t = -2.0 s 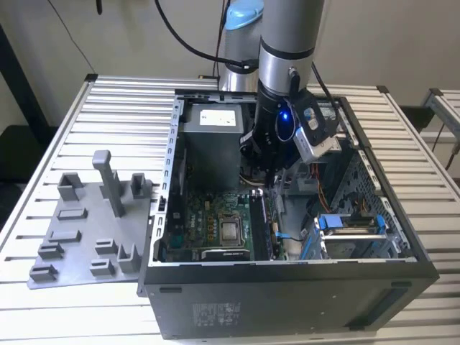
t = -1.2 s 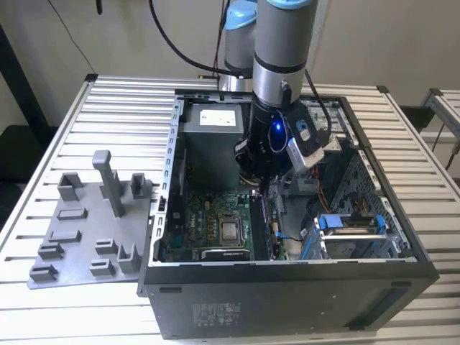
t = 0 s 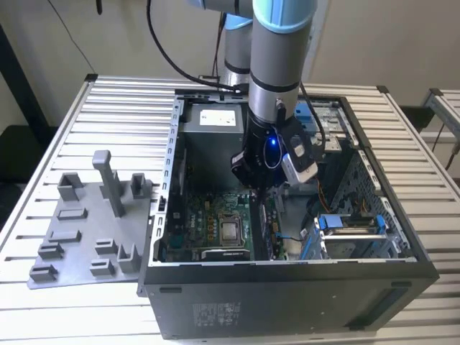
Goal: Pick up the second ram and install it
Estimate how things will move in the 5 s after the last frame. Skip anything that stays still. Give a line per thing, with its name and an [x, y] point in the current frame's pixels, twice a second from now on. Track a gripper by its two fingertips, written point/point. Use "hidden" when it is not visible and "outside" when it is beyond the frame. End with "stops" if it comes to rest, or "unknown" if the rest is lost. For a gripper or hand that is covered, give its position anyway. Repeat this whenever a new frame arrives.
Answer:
RAM stick: [260, 207] [260, 212] [260, 218] [260, 219] [259, 221] [259, 223] stops
gripper: [257, 204]/[262, 204] [257, 210]/[262, 210] [257, 215]/[262, 215] [257, 217]/[262, 217] [256, 218]/[261, 218] [256, 220]/[261, 220] stops

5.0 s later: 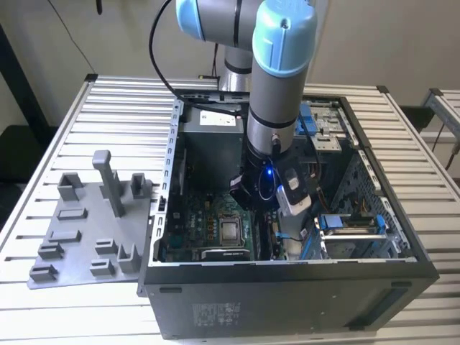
gripper: [254, 223]/[259, 223] [254, 223]/[260, 223] [254, 223]/[262, 223] [253, 223]/[264, 223] [253, 223]/[267, 223] [253, 221]/[267, 221] [254, 218]/[268, 218] [254, 216]/[268, 216] [254, 214]/[269, 214] [255, 211]/[269, 211] [256, 208]/[269, 208]

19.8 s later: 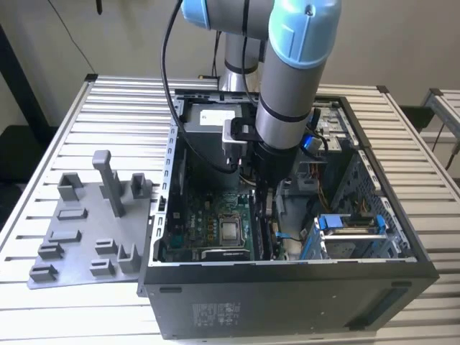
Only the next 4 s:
gripper: [264, 217]/[264, 214] [264, 218]/[264, 215] [264, 219]/[264, 216] [264, 220]/[264, 217] [264, 221]/[264, 218] [264, 222]/[264, 219] [264, 221]/[264, 218] [266, 213]/[266, 210] [268, 205]/[268, 202]

